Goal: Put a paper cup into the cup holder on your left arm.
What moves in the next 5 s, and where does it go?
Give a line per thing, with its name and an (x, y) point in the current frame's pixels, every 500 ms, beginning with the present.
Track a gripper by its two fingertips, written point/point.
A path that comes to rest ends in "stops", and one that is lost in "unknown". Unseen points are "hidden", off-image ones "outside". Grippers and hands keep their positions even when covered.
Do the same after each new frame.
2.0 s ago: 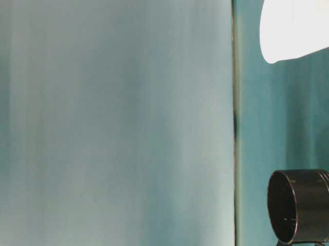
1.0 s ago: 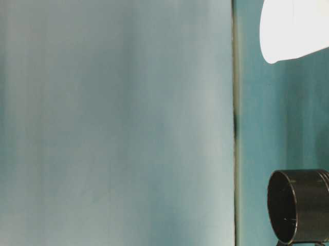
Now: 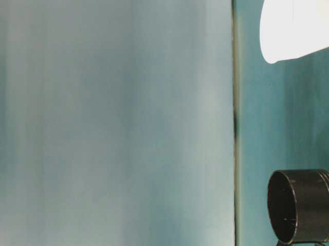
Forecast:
black mug-shaped cup holder: (301, 208) (301, 208) (301, 208) (301, 208) (301, 208) (301, 208) (301, 207) (301, 206) (294, 190) (280, 158) (280, 137)
left gripper: outside outside outside outside outside (321, 245)/(297, 239) outside (317, 245)/(310, 245) (307, 235)/(302, 233) (288, 203)/(284, 200) (287, 181)/(282, 178)

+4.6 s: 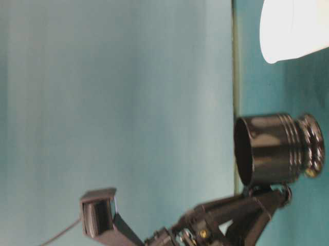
black mug-shaped cup holder: (277, 151) (281, 134) (286, 119) (291, 115) (295, 110) (297, 109) (300, 108) stops
left gripper: (284, 196)/(280, 193) (287, 177)/(283, 174) (291, 161)/(287, 158) (298, 157)/(293, 154) (304, 152)/(298, 149) (309, 151)/(303, 148) (314, 150)/(308, 146) (318, 150)/(302, 147) (321, 151)/(291, 150) (317, 165)/(288, 161) (314, 178)/(285, 172)

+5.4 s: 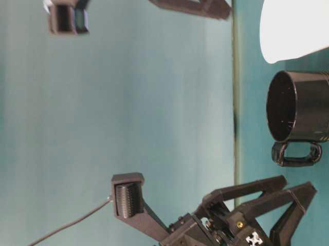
white paper cup: (295, 27) (295, 27) (295, 27) (286, 24) (273, 19) (205, 53) (221, 107) (251, 106) (268, 104) (272, 103) (275, 104)
left gripper: (314, 188)/(285, 180) (318, 195)/(289, 188) (318, 195)/(289, 188) (318, 195)/(289, 188) (318, 195)/(289, 188) (319, 195)/(289, 188) (320, 195)/(290, 188) (323, 197)/(292, 189) stops
right gripper: (229, 13)/(226, 11) (271, 36)/(268, 34) (292, 32)/(288, 30) (286, 26)/(281, 25) (264, 20)/(260, 19) (184, 55)/(181, 55) (205, 104)/(201, 105) (244, 107)/(240, 106) (267, 107)/(263, 106) (274, 107)/(264, 107) (279, 108)/(264, 109)

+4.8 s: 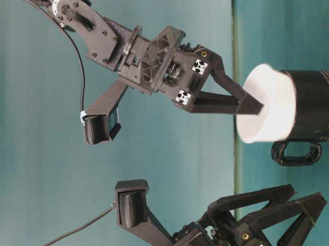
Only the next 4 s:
right gripper: (278, 108)/(262, 109) (280, 109)/(266, 109) (259, 103)/(255, 103) (241, 90)/(238, 92) (223, 77)/(220, 81) (220, 75)/(217, 80) (220, 75)/(216, 80) stops

